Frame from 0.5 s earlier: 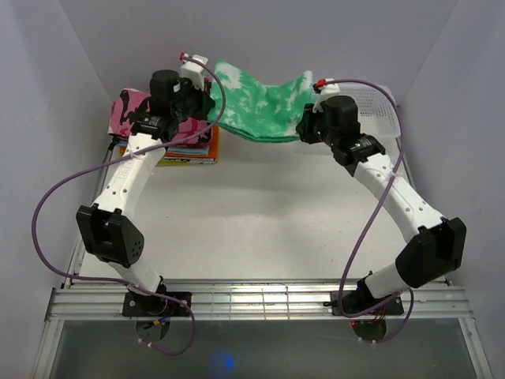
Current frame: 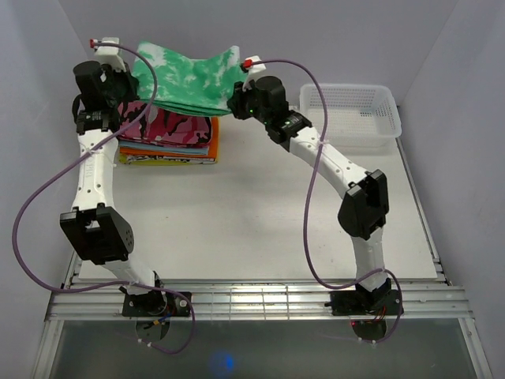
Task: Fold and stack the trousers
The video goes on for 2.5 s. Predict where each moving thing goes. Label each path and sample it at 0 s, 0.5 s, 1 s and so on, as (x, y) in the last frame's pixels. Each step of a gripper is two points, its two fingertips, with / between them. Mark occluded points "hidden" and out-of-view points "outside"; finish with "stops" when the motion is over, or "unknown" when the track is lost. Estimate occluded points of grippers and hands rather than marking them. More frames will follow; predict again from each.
green tie-dye trousers: (188, 82) (160, 97) (159, 109) (163, 110) stops
robot's left gripper: (135, 79)/(135, 79) (109, 97)/(109, 97) (114, 118)/(114, 118) (91, 118)/(111, 112) (85, 112)/(110, 108) (192, 163)/(211, 172)
robot's right gripper: (230, 101)/(234, 100) (199, 114)/(203, 113) (196, 124)/(200, 122) (205, 113)/(224, 107) (245, 81)/(271, 74) (313, 163)/(338, 153)

